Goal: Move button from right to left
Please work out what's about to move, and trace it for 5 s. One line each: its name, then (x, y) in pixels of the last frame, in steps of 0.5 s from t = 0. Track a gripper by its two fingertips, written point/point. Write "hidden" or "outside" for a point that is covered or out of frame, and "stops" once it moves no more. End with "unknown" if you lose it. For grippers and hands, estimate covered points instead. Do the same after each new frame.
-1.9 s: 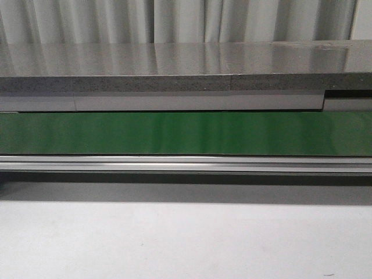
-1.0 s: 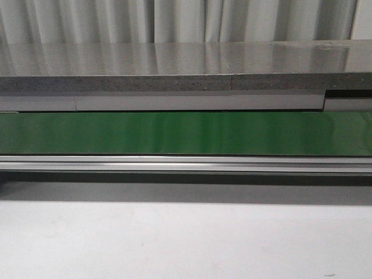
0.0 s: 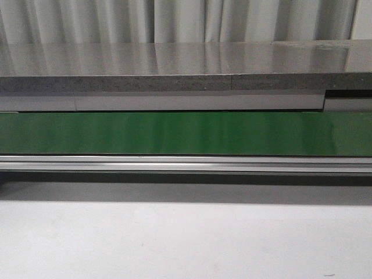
yellow push button with black body: hidden hidden hidden hidden hidden hidden hidden (371, 115) (366, 118) (353, 121) (330, 123)

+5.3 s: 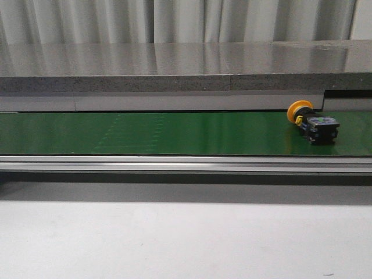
yellow push button with black body: (313, 123) (286, 123) (259, 123) (232, 123) (205, 123) (176, 123) (149, 123) (126, 123) (105, 123) (93, 96) (28, 64)
left gripper: outside outside outside outside outside (10, 63)/(55, 52) (58, 94)/(121, 87) (77, 120)/(129, 115) (90, 141)/(123, 138) (76, 114)/(109, 110) (9, 81)/(44, 77)

